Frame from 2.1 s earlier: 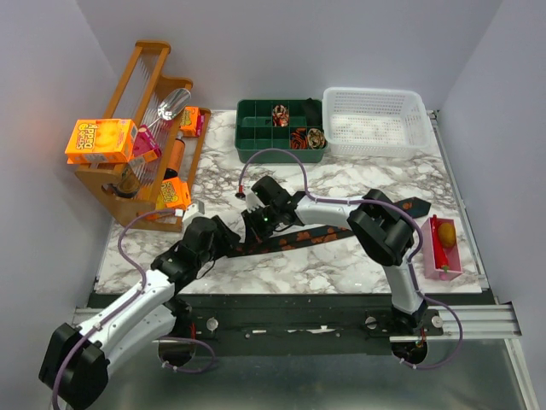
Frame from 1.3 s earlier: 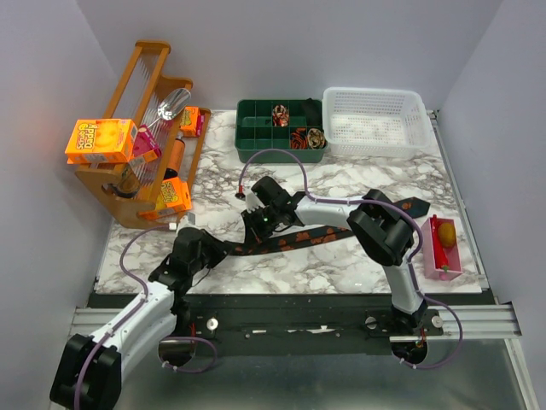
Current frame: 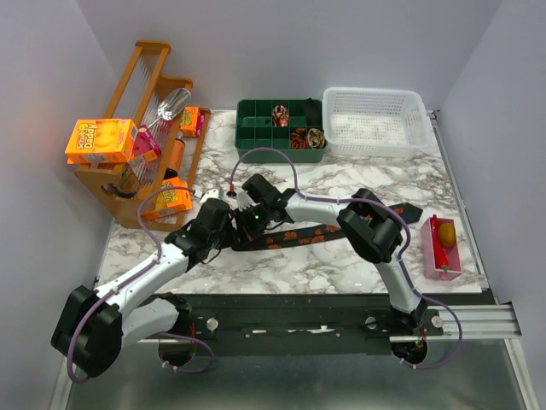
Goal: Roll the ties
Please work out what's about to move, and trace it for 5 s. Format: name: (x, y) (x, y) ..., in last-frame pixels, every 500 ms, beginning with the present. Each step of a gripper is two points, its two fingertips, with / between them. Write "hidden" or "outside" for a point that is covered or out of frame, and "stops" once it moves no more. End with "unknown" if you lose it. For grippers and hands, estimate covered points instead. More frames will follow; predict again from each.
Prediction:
robot's left gripper: (237, 235)/(237, 235) (232, 233)/(232, 233) (222, 236)/(222, 236) (237, 240)/(237, 240) (244, 242)/(256, 243) (250, 243)/(266, 243) (245, 236)/(264, 234) (231, 239)/(248, 234) (232, 248)/(248, 241) (242, 242)/(250, 237) (246, 234)/(247, 234)
robot's right gripper: (237, 246)/(237, 246) (234, 241)/(234, 241) (252, 213)/(252, 213) (261, 221)/(261, 221) (262, 222)/(262, 222) (262, 222)/(262, 222) (260, 230)/(260, 230) (256, 239)/(256, 239) (257, 242)/(257, 242) (258, 242)/(258, 242) (256, 238)/(256, 238)

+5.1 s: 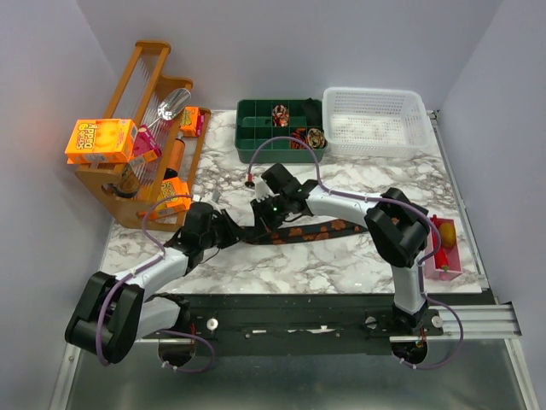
dark tie with orange flowers: (331, 229) (329, 229) (328, 229) (326, 229) (324, 229) (319, 230) (308, 231) (309, 231) (312, 231) stops
robot's left gripper: (246, 233)/(247, 233) (240, 233)/(242, 233) (246, 231)/(247, 231) (250, 228)/(252, 228) (249, 230)/(250, 229) (232, 232)/(234, 232) (218, 235)/(220, 235) (232, 238)/(235, 238) (241, 239)/(257, 241) (243, 235)/(263, 236) (220, 236)/(241, 230)
robot's right gripper: (255, 236)/(255, 236) (253, 234)/(253, 234) (252, 235)/(252, 235) (251, 235)/(251, 235) (249, 236)/(249, 236) (248, 229)/(248, 229) (262, 215)/(262, 215) (266, 217)/(266, 217) (266, 218)/(266, 218) (267, 219)/(267, 219) (255, 232)/(255, 232)

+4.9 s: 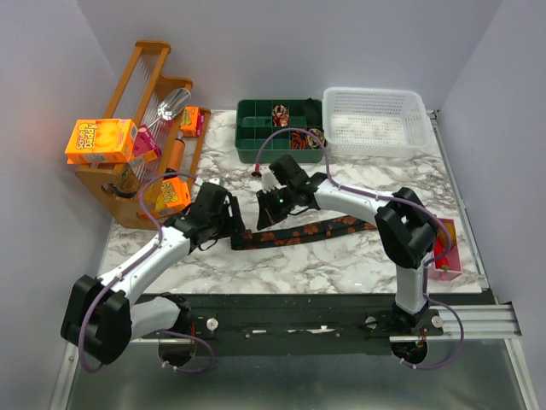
dark tie with orange flowers: (314, 231) (314, 231) (314, 231) (314, 231) (314, 231) (312, 231) (309, 231) (301, 232) (297, 233) (299, 233) (302, 232)
robot's left gripper: (223, 232)/(244, 227) (221, 243)/(239, 236) (224, 243)/(241, 236) (235, 239)/(243, 235) (238, 231)/(242, 229) (244, 230)/(248, 229) (237, 231)/(242, 231) (220, 234)/(225, 234) (222, 238)/(227, 239) (229, 241)/(244, 244) (241, 239)/(258, 240)
robot's right gripper: (258, 228)/(258, 228) (250, 235)/(250, 235) (251, 236)/(251, 236) (252, 238)/(252, 238) (251, 239)/(251, 239) (250, 239)/(250, 239) (249, 239)/(249, 239) (263, 215)/(263, 215) (268, 217)/(268, 217) stops

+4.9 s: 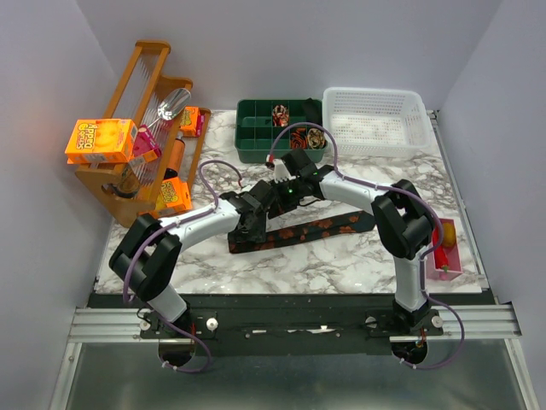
dark tie with orange flowers: (302, 232) (304, 232) (304, 232) (304, 232) (304, 231) (305, 231) (304, 231) (303, 231) (300, 231) (290, 232) (282, 233)
robot's left gripper: (239, 240)/(257, 241) (235, 228)/(258, 227) (214, 240)/(234, 230) (222, 242)/(240, 233) (232, 243)/(245, 236) (241, 236)/(247, 233) (243, 232)/(247, 231) (247, 227)/(252, 226) (246, 228)/(251, 228) (229, 231)/(234, 232) (223, 233)/(228, 234)
robot's right gripper: (269, 217)/(269, 217) (269, 222)/(269, 222) (248, 237)/(248, 237) (247, 238)/(247, 238) (255, 235)/(255, 235) (255, 235)/(255, 235) (254, 236)/(254, 236) (256, 239)/(256, 239) (255, 239)/(255, 239) (257, 231)/(257, 231) (276, 219)/(276, 219)

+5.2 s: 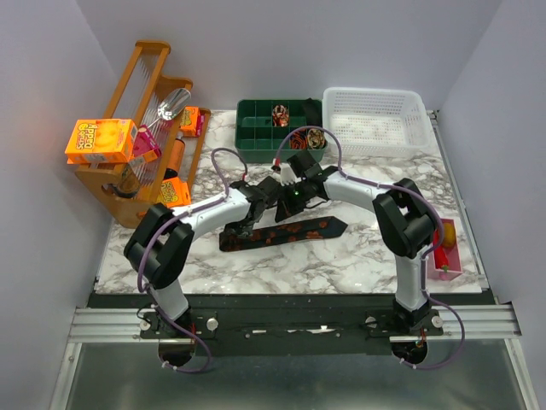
robot's left gripper: (228, 234)/(233, 236) (237, 236)/(251, 240) (241, 235)/(261, 237) (221, 229)/(244, 224) (219, 241)/(237, 230) (226, 244)/(242, 234) (235, 244)/(244, 237) (242, 238)/(245, 236) (241, 232)/(245, 231) (244, 229)/(249, 229) (234, 230)/(240, 230)
robot's right gripper: (277, 220)/(277, 220) (277, 220)/(277, 220) (277, 220)/(277, 220) (262, 227)/(262, 227) (243, 234)/(243, 234) (252, 237)/(252, 237) stops

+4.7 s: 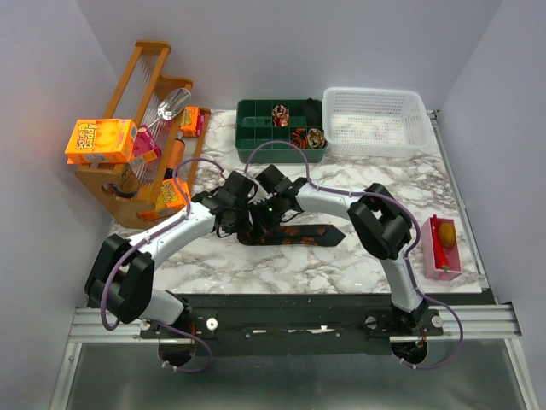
dark tie with orange flowers: (288, 235) (274, 234) (270, 235) (275, 235) (281, 233) (280, 232) (279, 232) (279, 232) (278, 231) (276, 231) (268, 231)
robot's left gripper: (241, 230)/(247, 230) (227, 231)/(233, 231) (228, 233)/(233, 234) (238, 236)/(255, 240) (246, 231)/(268, 233) (224, 227)/(247, 222) (225, 237)/(244, 228) (234, 236)/(250, 228) (242, 230)/(248, 228) (243, 224)/(250, 223) (237, 225)/(244, 225)
robot's right gripper: (254, 240)/(254, 240) (261, 218)/(261, 218) (273, 220)/(273, 220) (274, 220)/(274, 220) (274, 220)/(274, 220) (262, 226)/(262, 226) (251, 228)/(251, 228) (258, 232)/(258, 232) (259, 232)/(259, 232) (258, 235)/(258, 235) (254, 234)/(254, 234)

